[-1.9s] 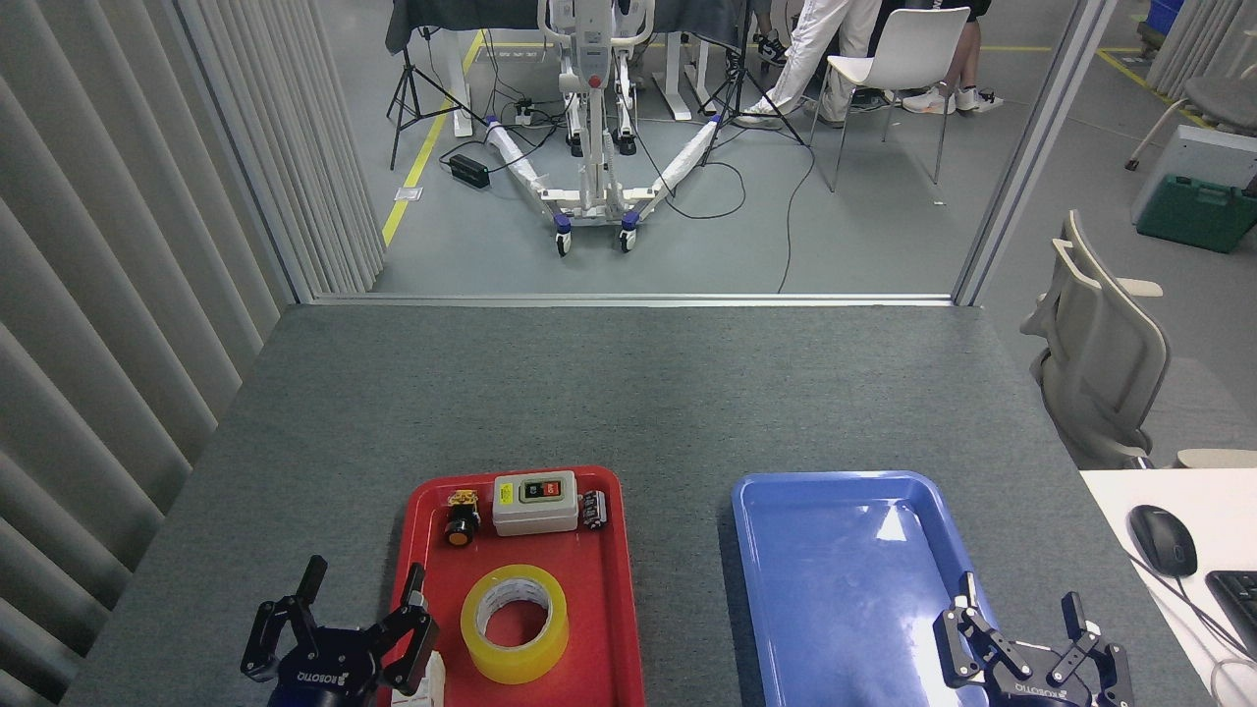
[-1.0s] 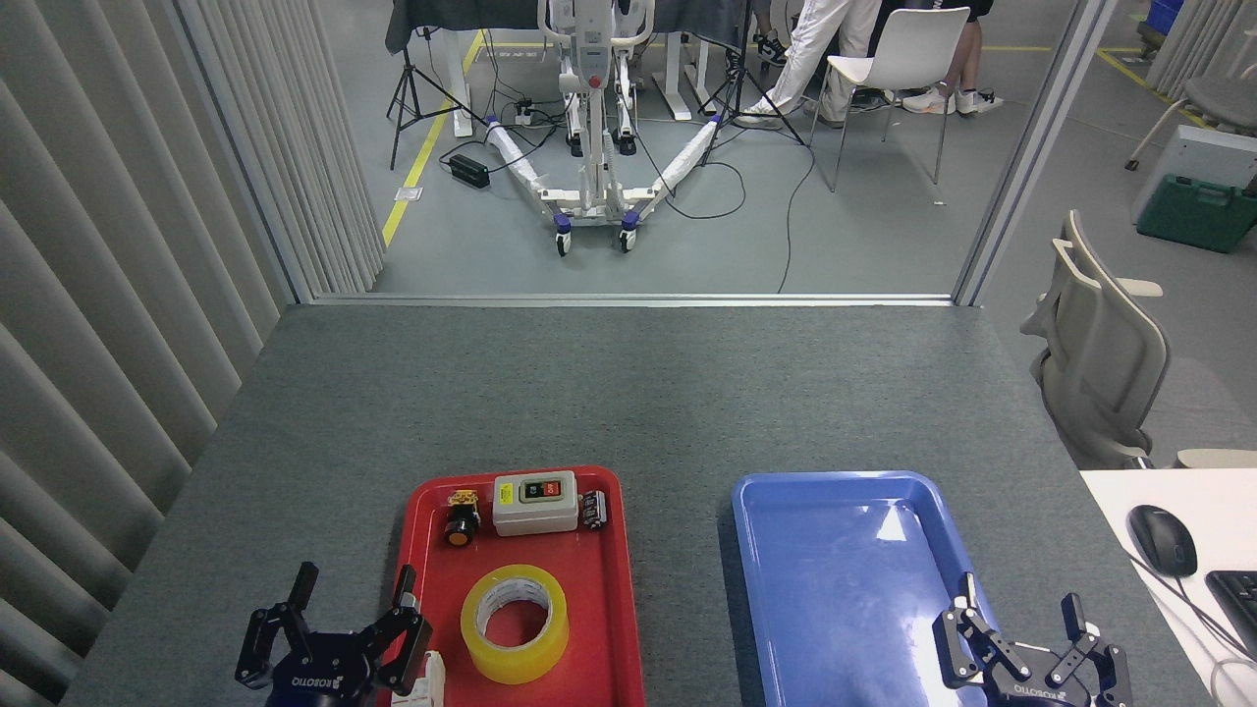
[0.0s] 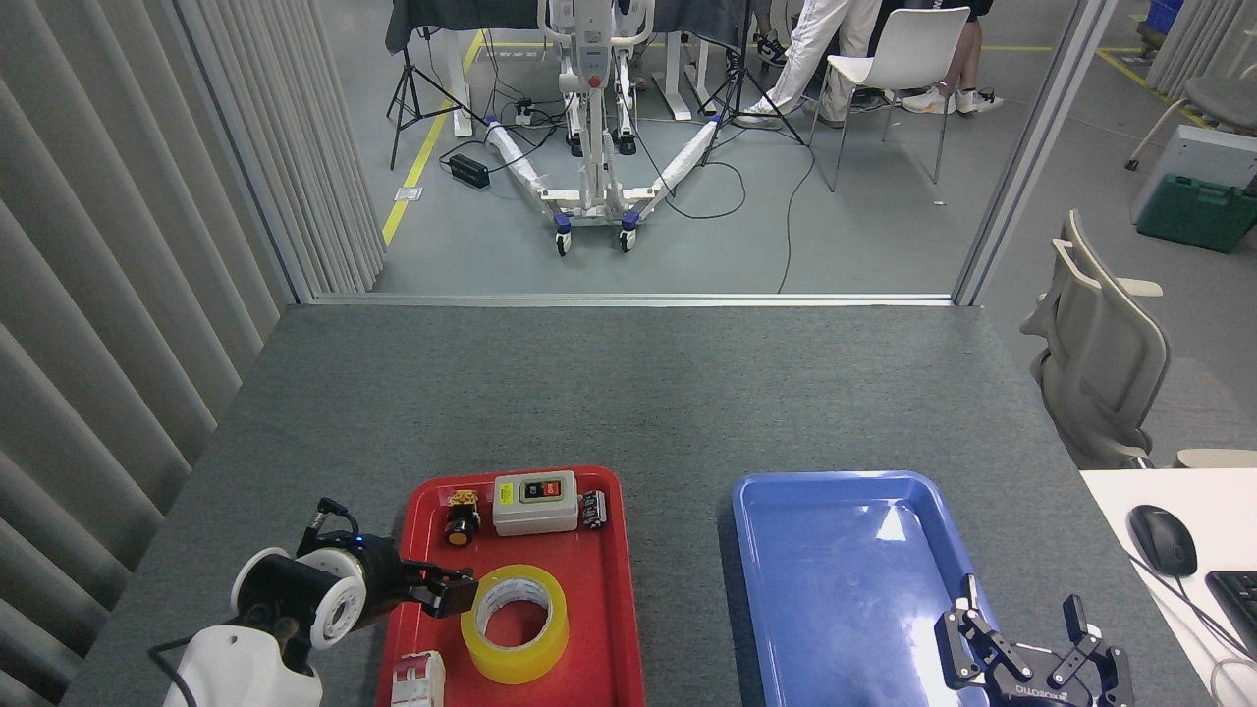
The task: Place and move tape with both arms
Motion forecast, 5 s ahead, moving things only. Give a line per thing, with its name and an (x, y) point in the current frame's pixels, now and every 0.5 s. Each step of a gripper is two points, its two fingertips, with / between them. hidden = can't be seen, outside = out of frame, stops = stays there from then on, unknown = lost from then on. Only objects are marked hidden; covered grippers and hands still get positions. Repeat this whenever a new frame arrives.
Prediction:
yellow tape roll: (515, 623) (515, 623) (516, 634) (583, 573) (707, 596) (764, 640) (766, 646) (765, 633) stops
robot's left gripper: (399, 544)/(471, 573) (446, 569)/(510, 602) (484, 607)/(484, 607) (547, 549)/(547, 549) (712, 564)/(712, 564) (760, 625)/(760, 625) (755, 618)/(755, 618) (755, 605)/(755, 605) stops
robot's right gripper: (1063, 595)/(967, 577) (1074, 597)/(977, 578) (1080, 598)/(983, 578) (1080, 598)/(983, 578) (1080, 600)/(983, 579) (1083, 598)/(985, 578) (1092, 602)/(994, 581) (1087, 610)/(991, 588) (1076, 607)/(981, 588) (1073, 603)/(978, 585) (1041, 589)/(950, 581)

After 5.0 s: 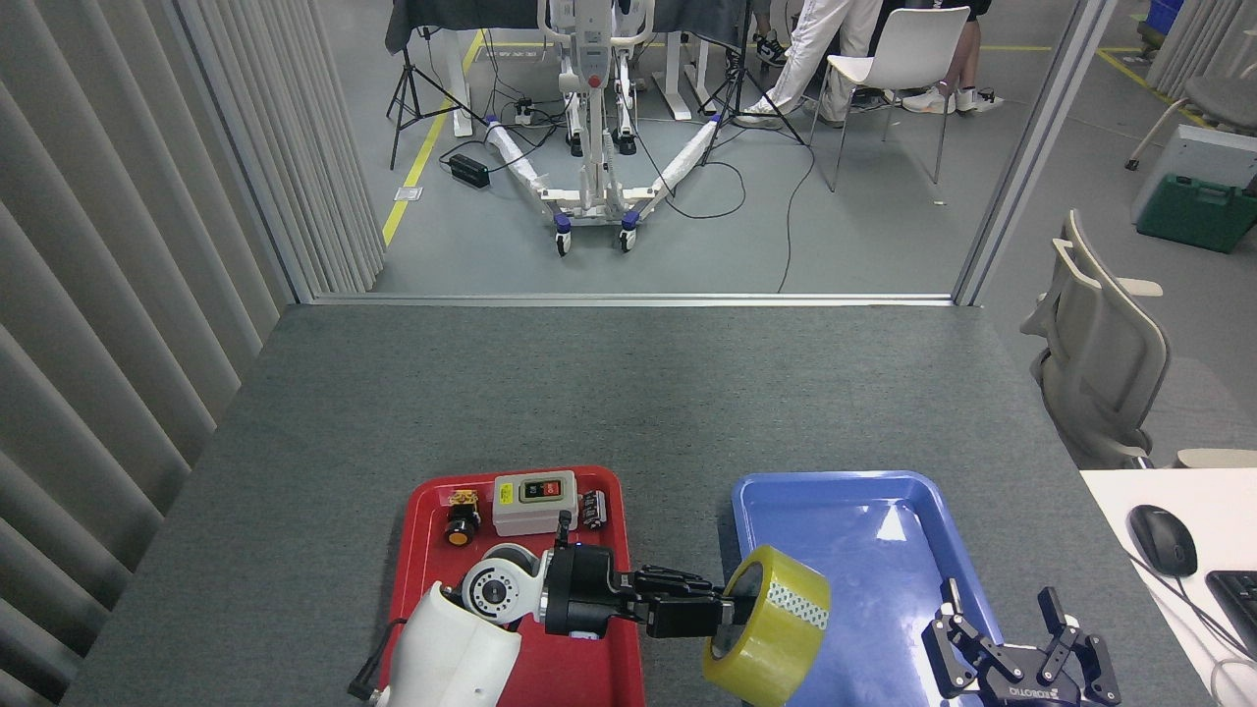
yellow tape roll: (766, 626) (766, 626) (766, 626) (769, 632) (781, 656) (805, 695) (930, 625) (940, 571) (936, 578) (923, 612) (903, 619)
robot's left gripper: (758, 601)/(758, 601) (757, 600)/(757, 600) (757, 601)/(757, 601) (758, 601)/(758, 601) (769, 621)/(769, 621) (753, 634)/(769, 668) (668, 503)/(680, 521) (440, 493)/(509, 508) (384, 531)/(463, 539) stops
robot's right gripper: (1036, 589)/(946, 582) (999, 620)/(930, 673) (863, 657)/outside (771, 692)/outside (765, 684)/outside outside (867, 665)/(867, 665) (923, 574)/(853, 576) (945, 527)/(873, 527) (903, 617)/(842, 609) (914, 594)/(852, 579)

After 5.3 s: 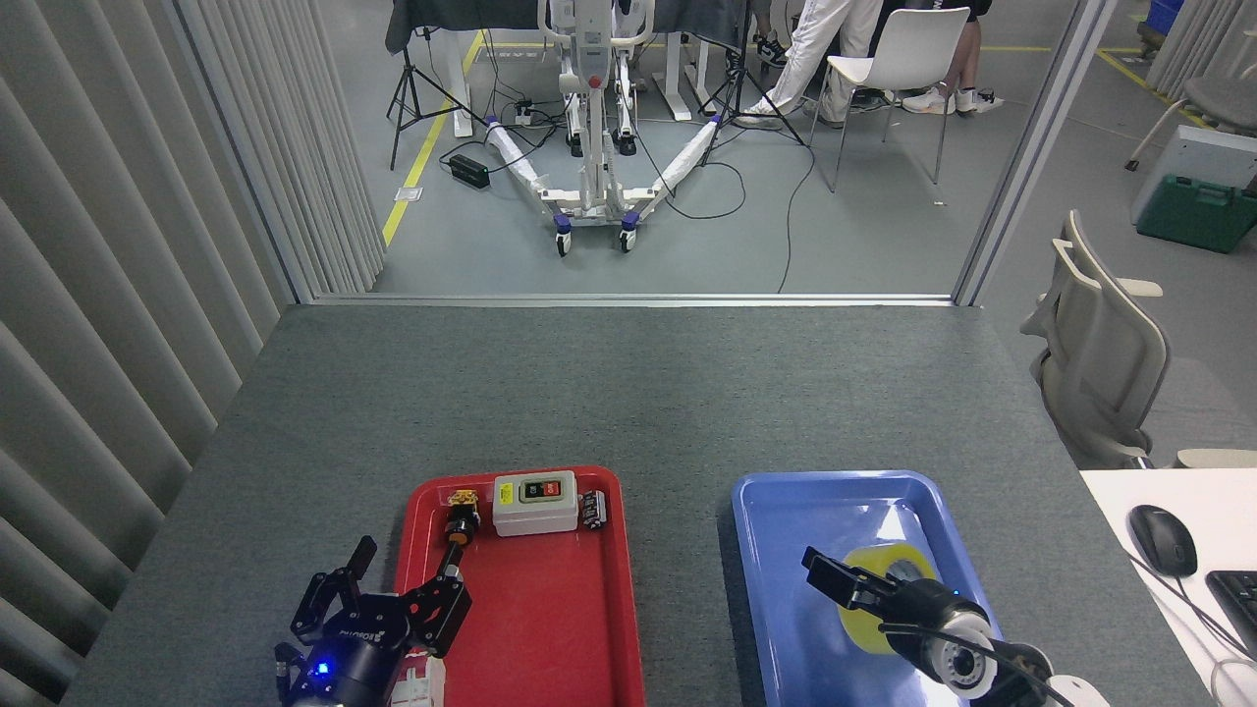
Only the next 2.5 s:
yellow tape roll: (886, 599) (856, 595) stops
robot's left gripper: (379, 536)/(458, 541) (380, 536)/(458, 540) (386, 523)/(463, 533) (370, 556)/(453, 565) (334, 569)/(418, 570) (316, 588)/(400, 585)
robot's right gripper: (869, 574)/(809, 559) (871, 560)/(809, 548) (992, 546)/(912, 545) (1002, 541)/(917, 542) (994, 559)/(910, 560) (990, 567)/(905, 569)

